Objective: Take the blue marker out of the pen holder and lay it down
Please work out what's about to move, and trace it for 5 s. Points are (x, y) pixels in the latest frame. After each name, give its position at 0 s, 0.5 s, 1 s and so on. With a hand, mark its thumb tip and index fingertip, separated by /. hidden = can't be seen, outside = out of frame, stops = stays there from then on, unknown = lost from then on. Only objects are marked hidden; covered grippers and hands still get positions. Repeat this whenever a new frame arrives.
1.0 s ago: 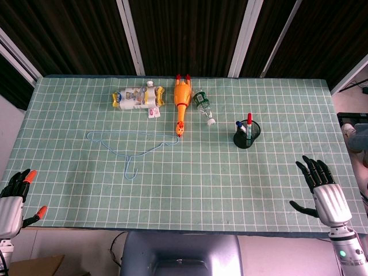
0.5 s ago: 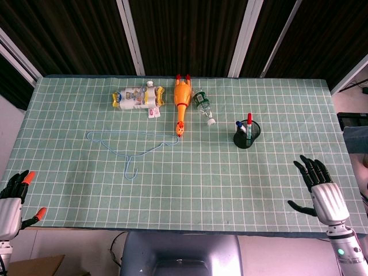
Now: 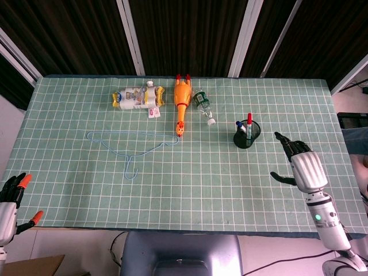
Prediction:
blue marker: (244, 131) (244, 131) (244, 131) (244, 131) (244, 131) (244, 131) (244, 131) hidden hidden (238, 120) (232, 126)
right robot hand: (271, 173)/(275, 133) (258, 138)/(261, 117) (252, 123)/(255, 112) (243, 124)/(247, 113) (237, 126)/(240, 117) (234, 128)/(236, 120) (235, 126)/(236, 121) (236, 125)/(237, 121) (236, 123)/(237, 119) (230, 118)/(230, 114) (219, 124)/(218, 120)

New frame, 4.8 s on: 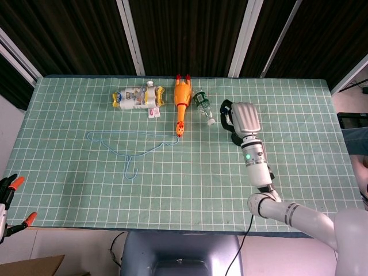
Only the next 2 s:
blue marker: (235, 119) (228, 137) hidden (237, 164) (236, 167)
right robot hand: (223, 114)/(222, 110) (214, 139)/(213, 134) (226, 162)/(225, 156) (227, 167)/(225, 161) (228, 176)/(222, 151)

